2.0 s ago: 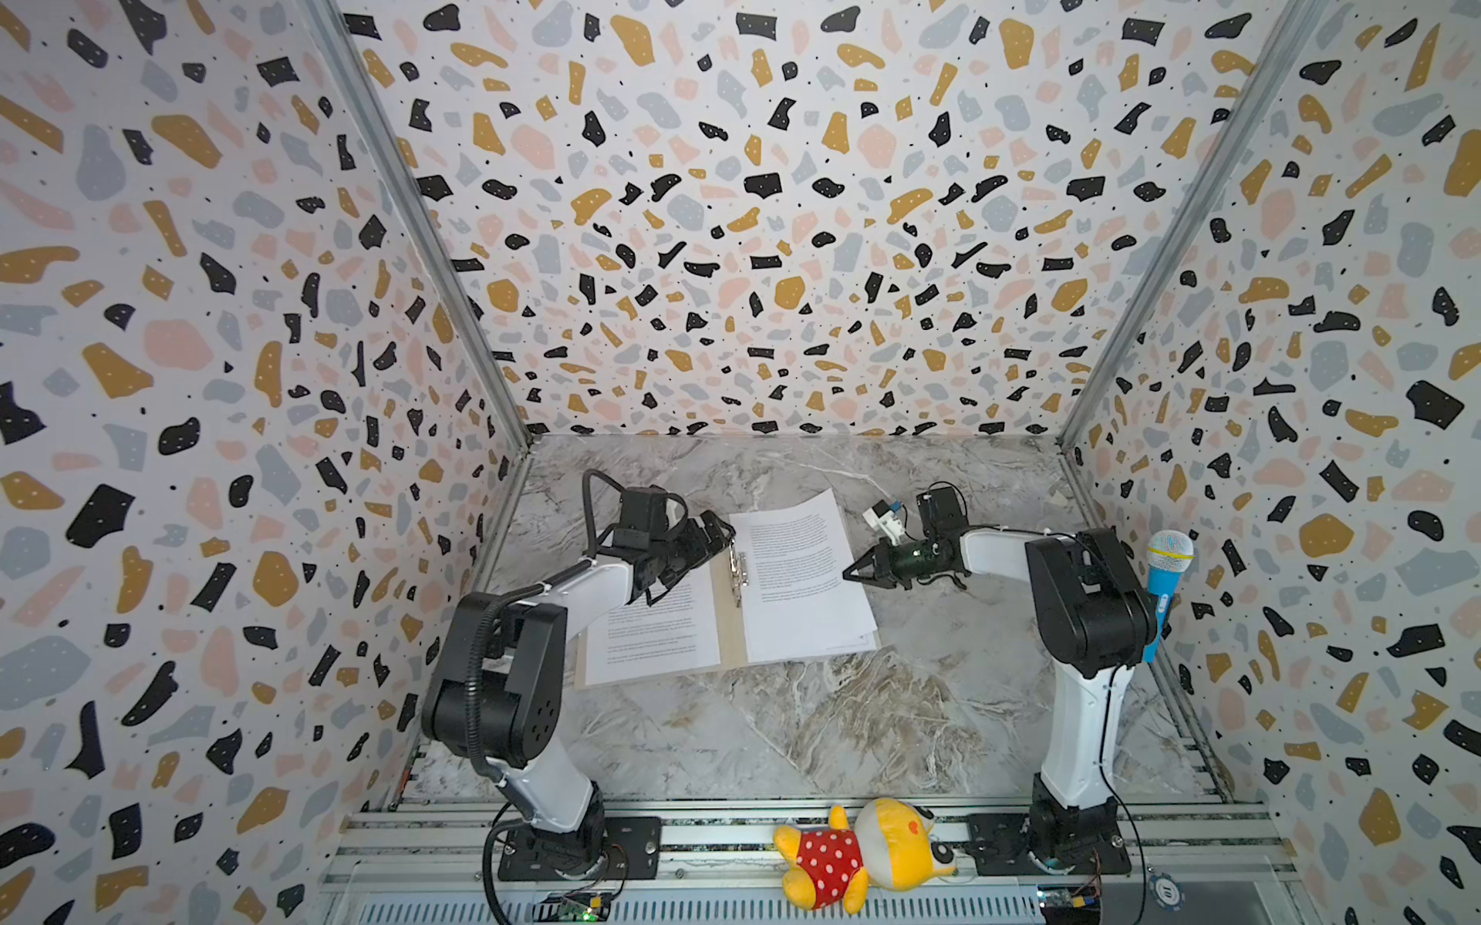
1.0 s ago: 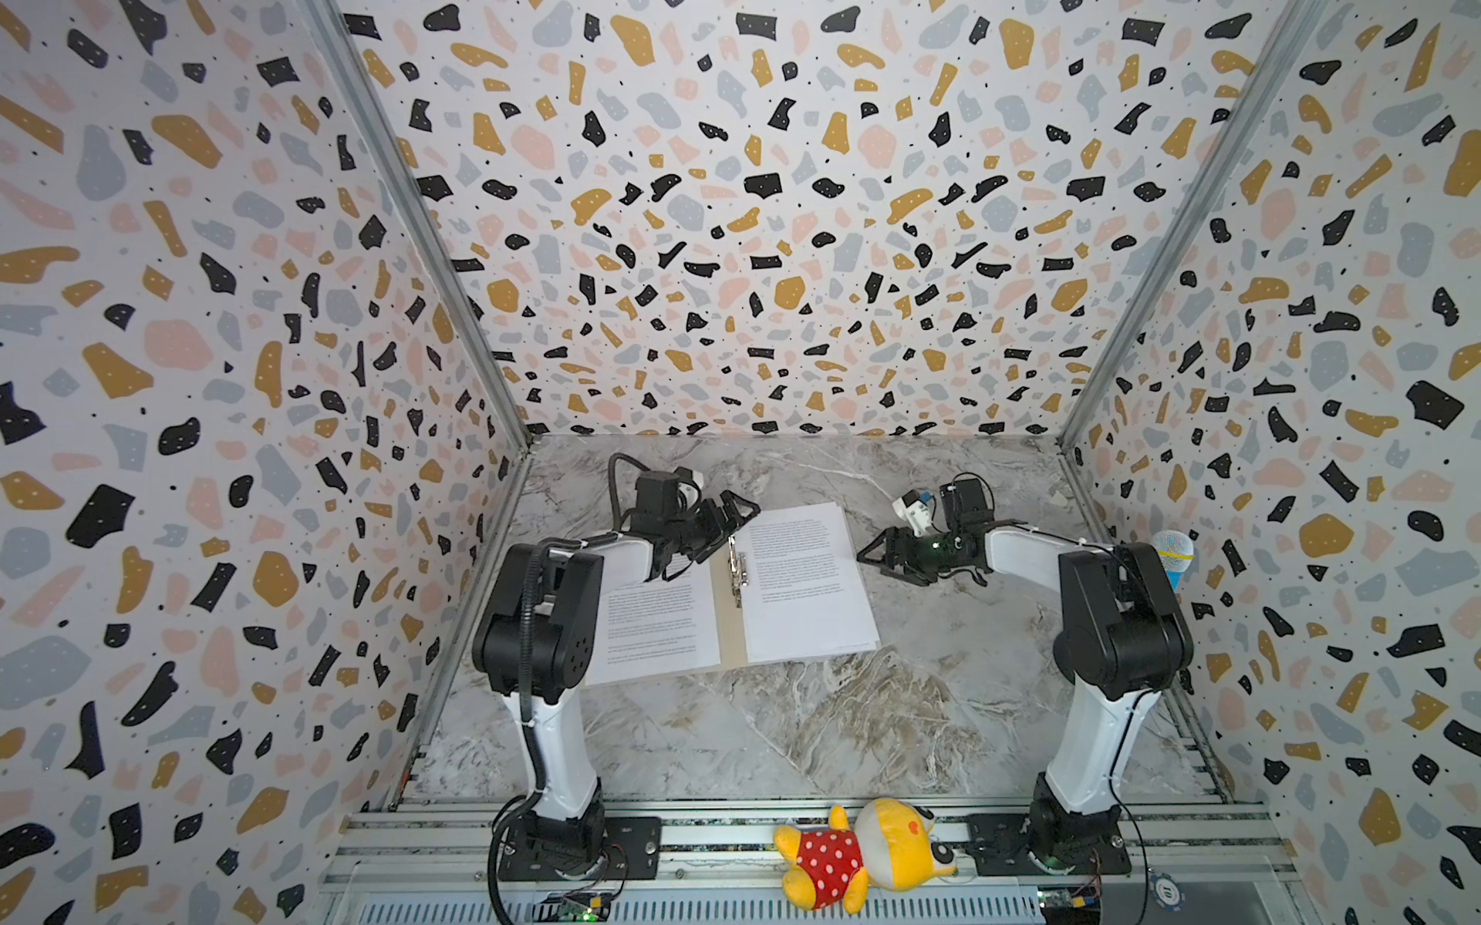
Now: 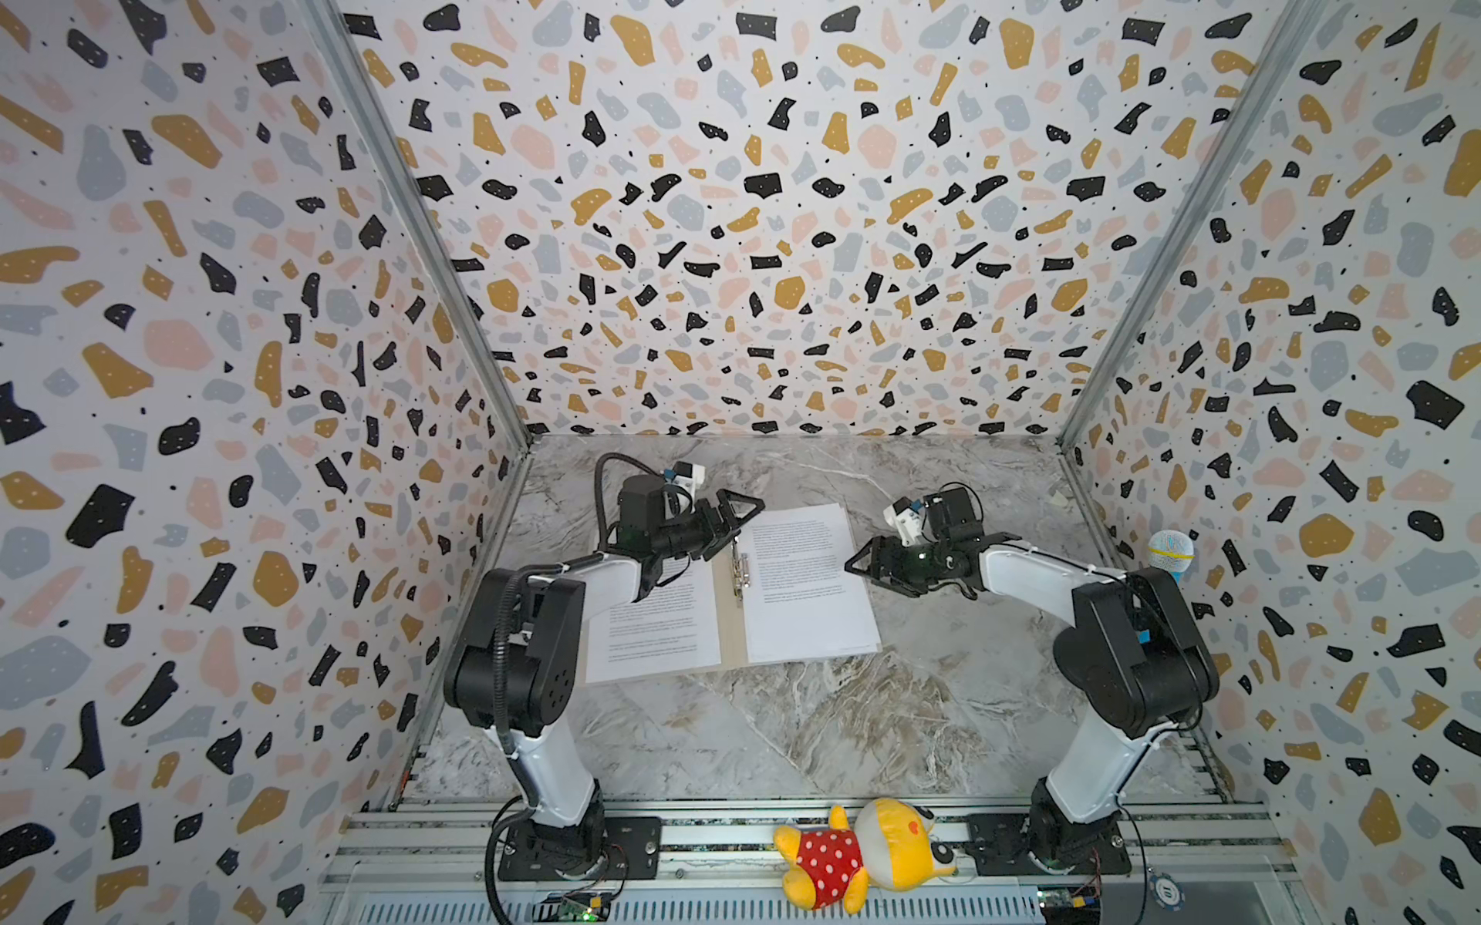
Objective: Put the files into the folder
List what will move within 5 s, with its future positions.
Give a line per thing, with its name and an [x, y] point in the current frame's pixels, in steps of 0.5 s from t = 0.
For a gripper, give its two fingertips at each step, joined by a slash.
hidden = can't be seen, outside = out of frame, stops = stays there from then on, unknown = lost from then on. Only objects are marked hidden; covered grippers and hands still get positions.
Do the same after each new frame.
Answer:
robot's left gripper: [738, 528]/[760, 508] [720, 524]/[751, 508] [731, 534]/[757, 516] [732, 537]/[757, 518] [728, 531]/[752, 513] [728, 543]/[753, 524] [740, 544]/[763, 525] [747, 544]/[766, 526] [720, 553]/[738, 542] [726, 566]/[734, 561] [737, 562]/[742, 558]
robot's right gripper: [847, 566]/[872, 579] [852, 566]/[878, 578] [853, 568]/[879, 580] [853, 568]/[879, 580] [854, 573]/[879, 586] [855, 574]/[880, 587] [855, 575]/[880, 588] [844, 581]/[869, 593] [799, 566]/[819, 577] [771, 568]/[789, 578] [770, 568]/[788, 579]

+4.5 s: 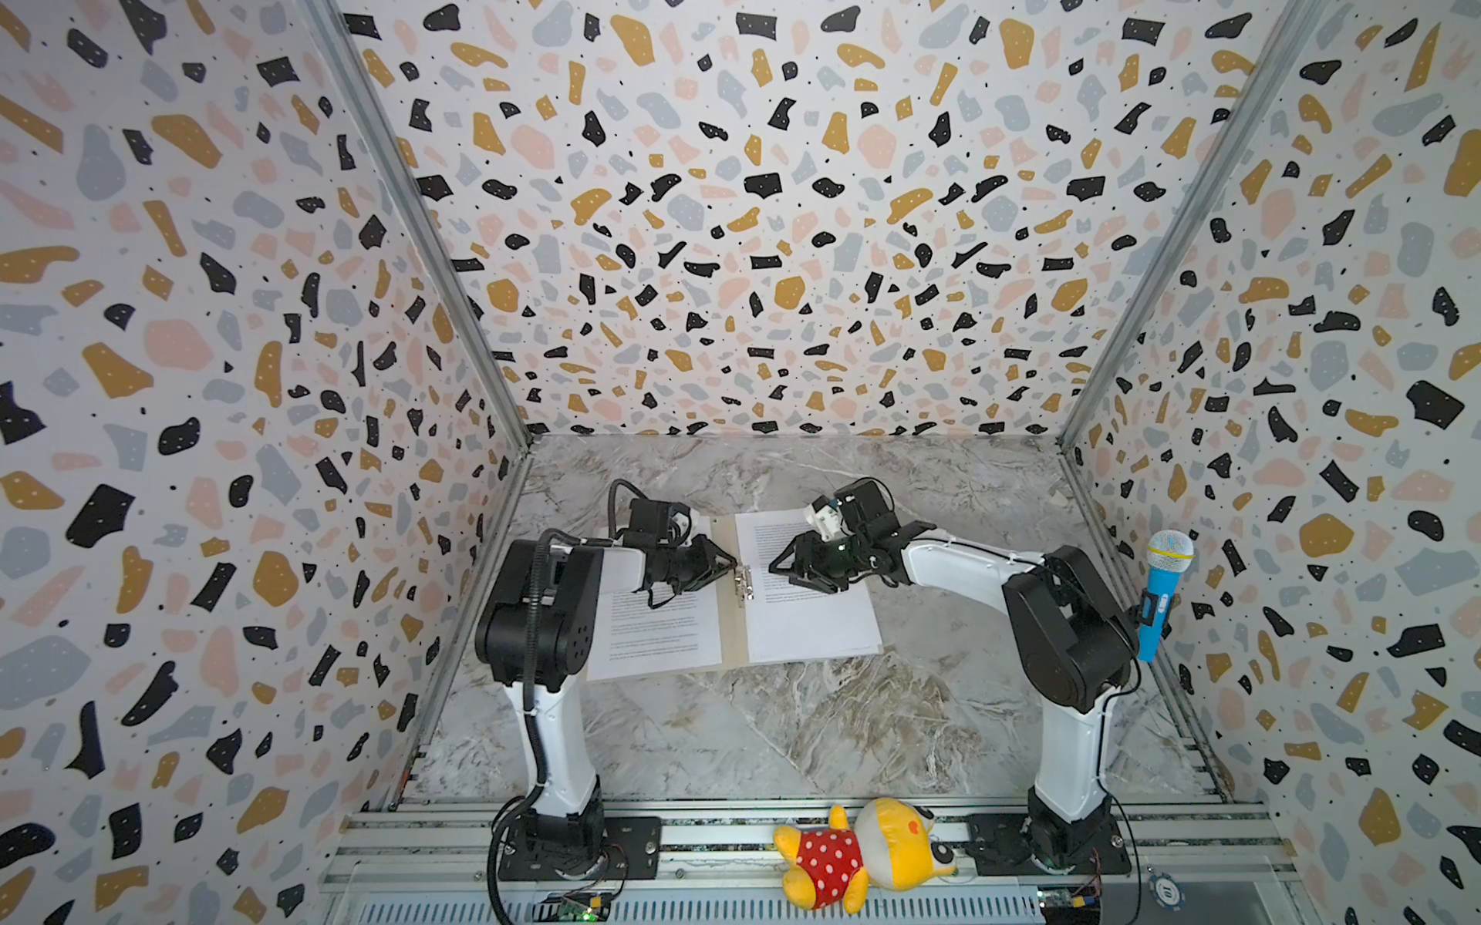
robot's right gripper: [771, 568]/[789, 578] [770, 568]/[788, 579] [758, 583]/[773, 596] [747, 569]/[758, 583] [738, 566]/[747, 580] [736, 576]/[742, 586] [737, 578]/[740, 582] [739, 587]/[741, 589] [748, 600]/[748, 600] [752, 610]/[752, 611] [757, 617]/[758, 617]

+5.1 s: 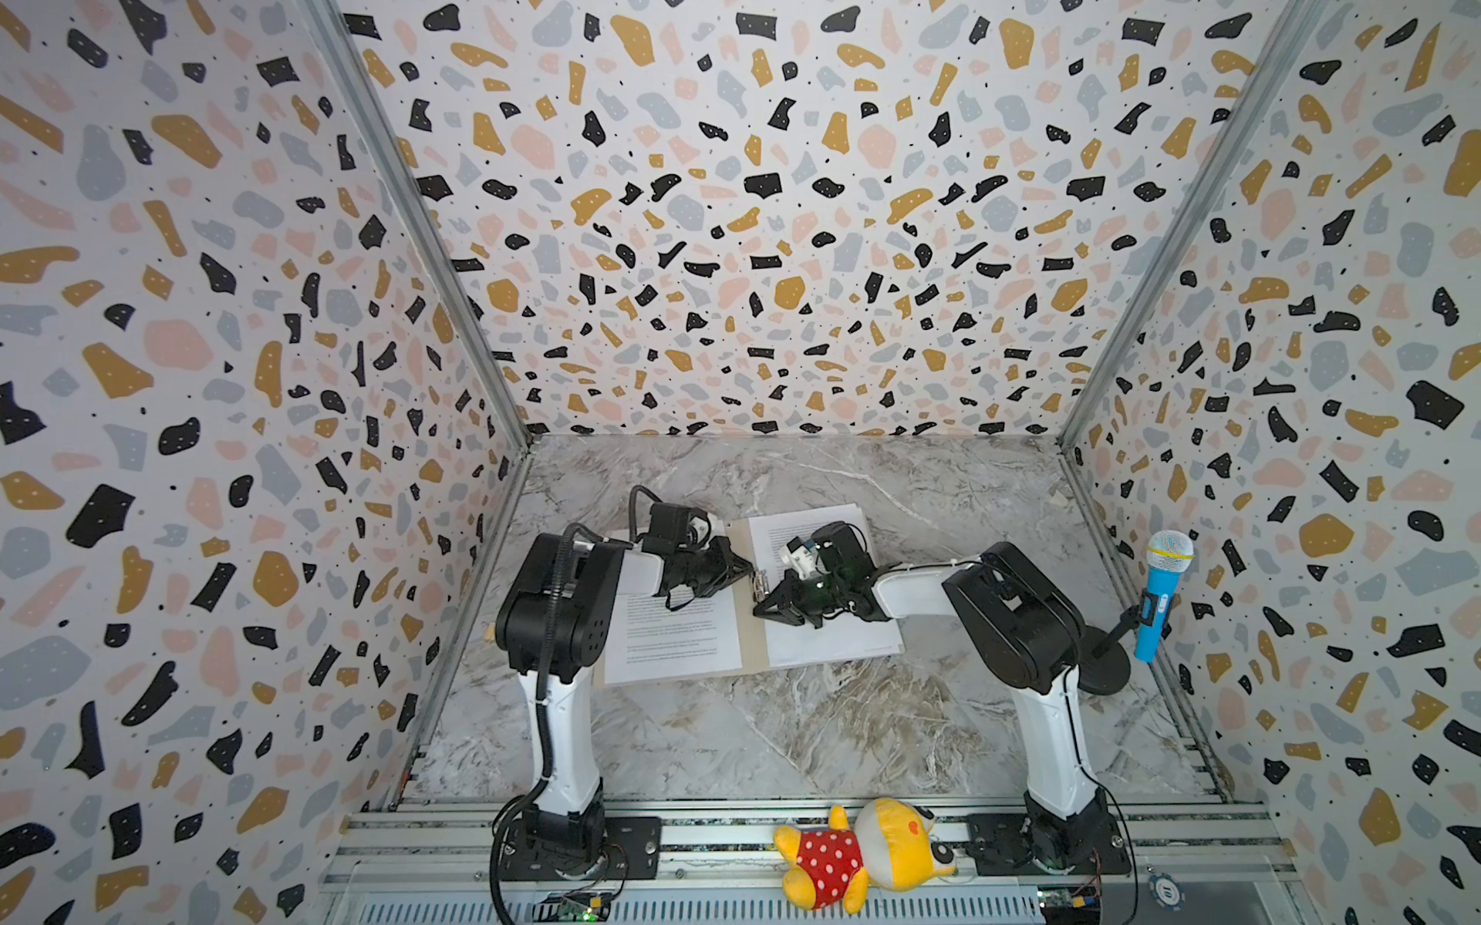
robot's left gripper: [746, 565]/[746, 565] [748, 566]/[748, 565] [748, 565]/[748, 565] [747, 564]/[747, 564] [746, 561]/[746, 561] [747, 558]/[749, 556] [735, 550]/[759, 535] [629, 565]/[672, 541] [587, 616]/[635, 590] [599, 604]/[645, 581] [622, 603]/[663, 579]
robot's right gripper: [757, 617]/[758, 617] [762, 622]/[763, 623] [760, 619]/[761, 619] [759, 611]/[766, 616] [765, 605]/[774, 612] [759, 586]/[776, 601] [846, 530]/[873, 545] [873, 552]/[902, 561] [872, 560]/[897, 567] [870, 564]/[893, 572] [870, 570]/[889, 577]

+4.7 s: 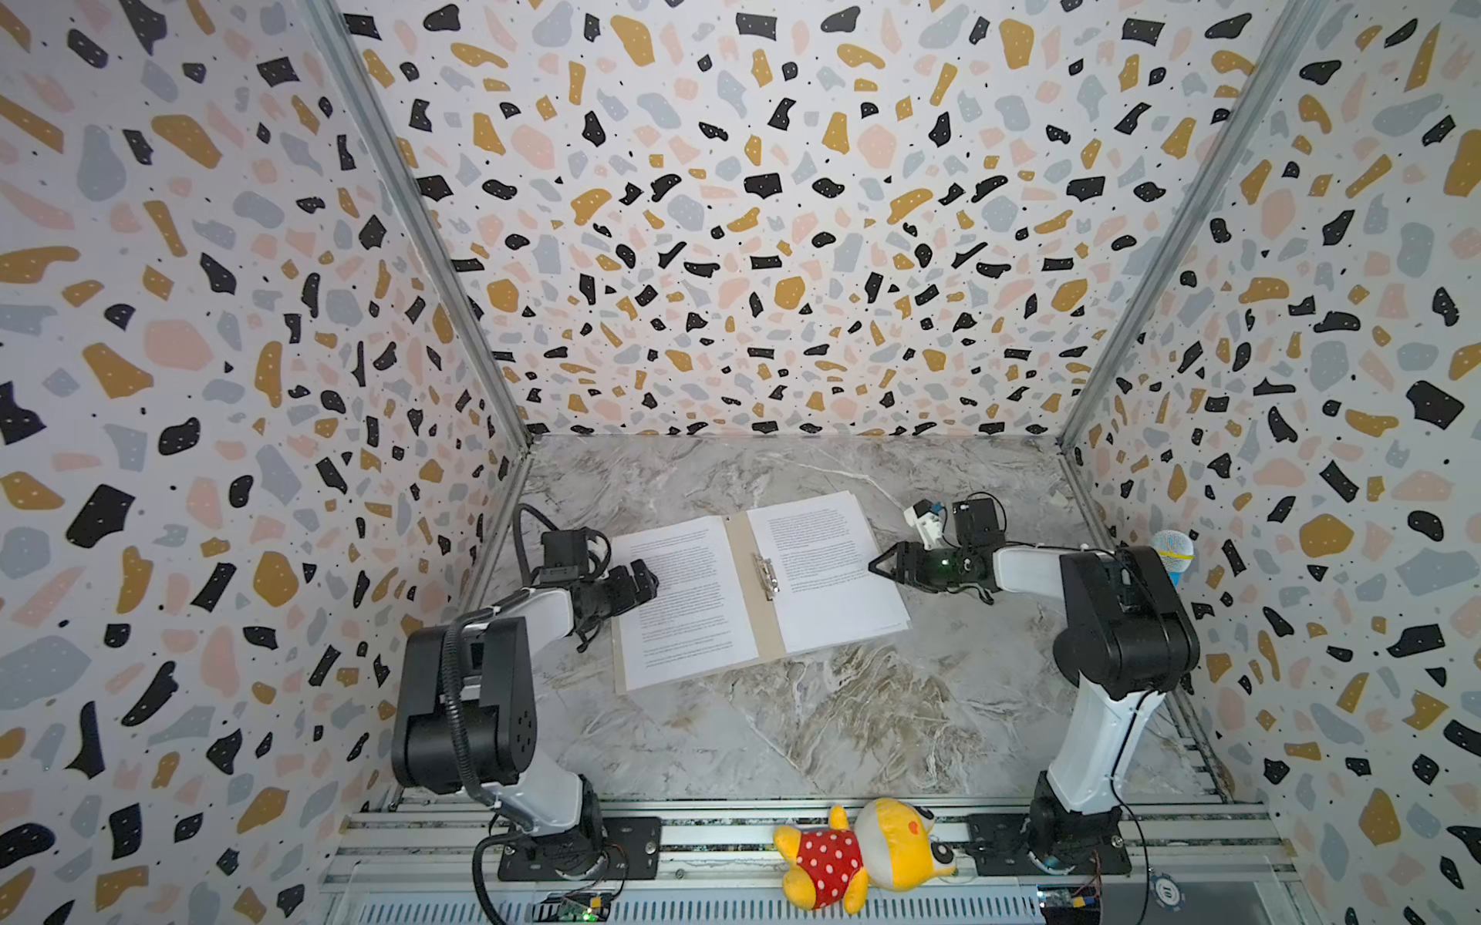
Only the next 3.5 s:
beige clip folder: [757, 592] [769, 578] [782, 564] [815, 564] [826, 570] stops
robot's left gripper: [610, 601]/[654, 579] [633, 593]/[669, 565] [687, 514]/[708, 485] [818, 479]/[841, 456] [843, 517]/[875, 502] [600, 554]/[656, 541] [551, 552]/[611, 536] [545, 598]/[604, 579]
robot's right gripper: [870, 568]/[890, 576] [870, 574]/[889, 582] [864, 581]/[883, 589] [863, 588]/[886, 600] [948, 563]/[992, 570] [976, 595]/[1029, 597] [971, 571]/[1030, 573] [977, 570]/[1036, 574]

